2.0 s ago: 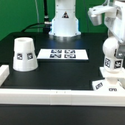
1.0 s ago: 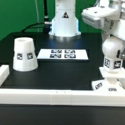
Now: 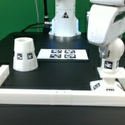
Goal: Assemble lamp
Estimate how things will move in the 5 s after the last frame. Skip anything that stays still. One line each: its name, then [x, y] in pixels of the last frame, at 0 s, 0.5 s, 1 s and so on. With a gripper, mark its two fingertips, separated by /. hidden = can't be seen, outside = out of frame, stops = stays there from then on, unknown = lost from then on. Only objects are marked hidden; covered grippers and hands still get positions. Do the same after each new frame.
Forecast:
white lamp bulb: [112, 54] [112, 54] [114, 54] stops
white lamp base: [109, 83] [109, 83] [112, 83] stops
gripper: [106, 56]/[113, 50] [103, 55]/[118, 51] [103, 54]/outside [103, 53]/outside [104, 52]/outside [110, 51]/outside [106, 49]/outside [104, 51]/outside [103, 53]/outside [104, 55]/outside [108, 56]/[121, 49]

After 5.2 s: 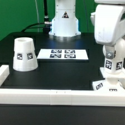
gripper: [112, 57]/[120, 49] [120, 59]/[115, 49] [124, 59]/[111, 50] [121, 60]/[106, 51] [118, 59]/[106, 51] [112, 59]/[107, 51] [109, 59]/[112, 51] [106, 58]/[117, 52] [103, 56]/[122, 53] [102, 55]/outside [103, 54]/outside

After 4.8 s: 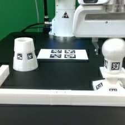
gripper: [102, 54]/outside [105, 53]/outside [107, 52]/outside [106, 47]/outside [99, 42]/outside [99, 43]/[124, 45] [57, 35]/[80, 32] [48, 32]/[71, 30] [39, 33]/[60, 31] [27, 35]/[48, 31] [27, 42]/[47, 39]

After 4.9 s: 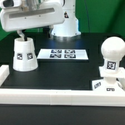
white lamp base: [110, 83] [110, 83] [110, 83] [110, 83] [110, 83] [110, 83] [110, 83] [110, 82] [109, 82] [108, 81] [106, 81]
white lamp shade: [25, 55] [26, 55] [29, 54] [33, 52] [51, 41] [67, 32] [74, 23] [88, 19] [97, 30] [107, 40] [109, 48]
gripper: [27, 40]/[47, 37] [27, 43]/[46, 40] [34, 42]/[39, 42] [36, 42]/[38, 42] [52, 37]/[54, 37] [80, 12]/[81, 12] [82, 9]/[84, 8] outside outside outside [123, 31]/[124, 31]

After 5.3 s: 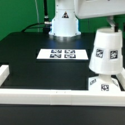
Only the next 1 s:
white lamp shade: [107, 52] [108, 56] [108, 56]
gripper: [119, 31]/[121, 31] [105, 26]/outside [107, 18]/outside

